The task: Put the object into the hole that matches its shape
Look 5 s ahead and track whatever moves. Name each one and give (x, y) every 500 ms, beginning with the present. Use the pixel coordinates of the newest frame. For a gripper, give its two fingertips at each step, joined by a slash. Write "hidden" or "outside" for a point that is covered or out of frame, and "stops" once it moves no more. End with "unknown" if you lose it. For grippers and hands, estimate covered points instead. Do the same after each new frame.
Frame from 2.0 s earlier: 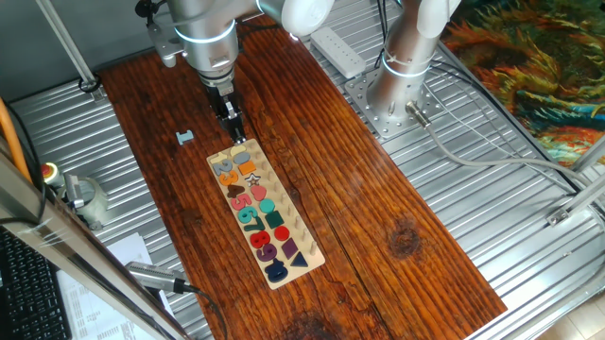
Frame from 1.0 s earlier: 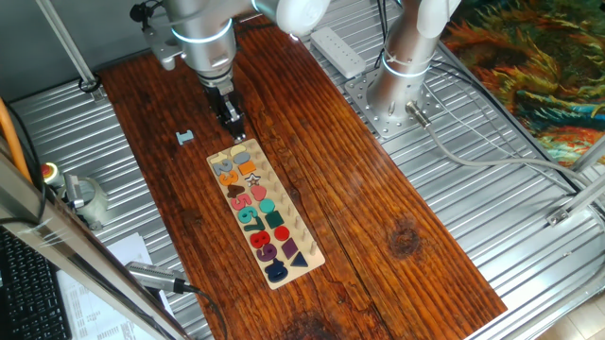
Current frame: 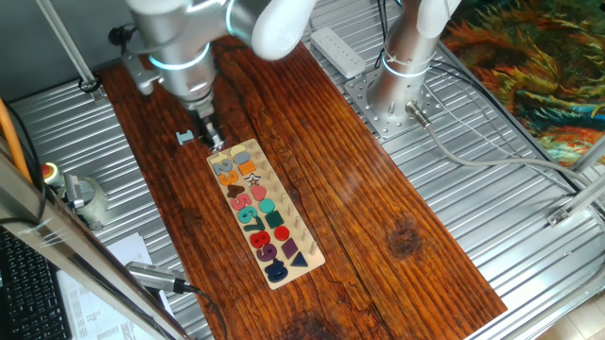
gripper: (212, 153)/(212, 153) (199, 173)/(199, 173) (197, 179)/(197, 179) (196, 180)/(196, 180) (197, 179)/(197, 179) (195, 188)/(192, 182) (187, 212)/(181, 201) (189, 215)/(183, 203) (190, 220)/(182, 202) stops

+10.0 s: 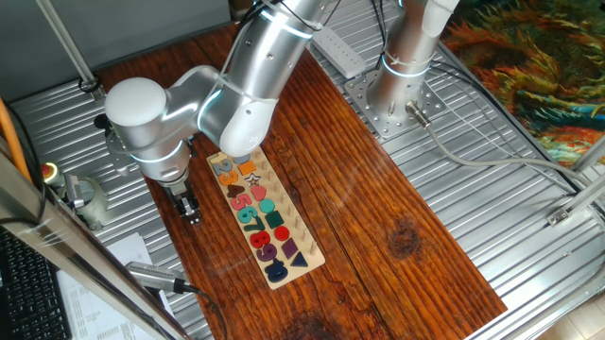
brown star piece: (193, 217) (190, 211) (196, 202) (211, 194) (227, 187) (236, 183) (235, 184) (240, 182) (249, 178) (253, 177) (255, 177)
gripper: (194, 219)/(189, 207) (193, 212)/(187, 200) (197, 206)/(191, 194) (214, 195)/(208, 185) (234, 187)/(227, 176) (235, 185)/(229, 175) (235, 185)/(230, 174) (239, 185)/(234, 173) (248, 180)/(242, 169) (254, 181)/(249, 170) (257, 181)/(251, 170)

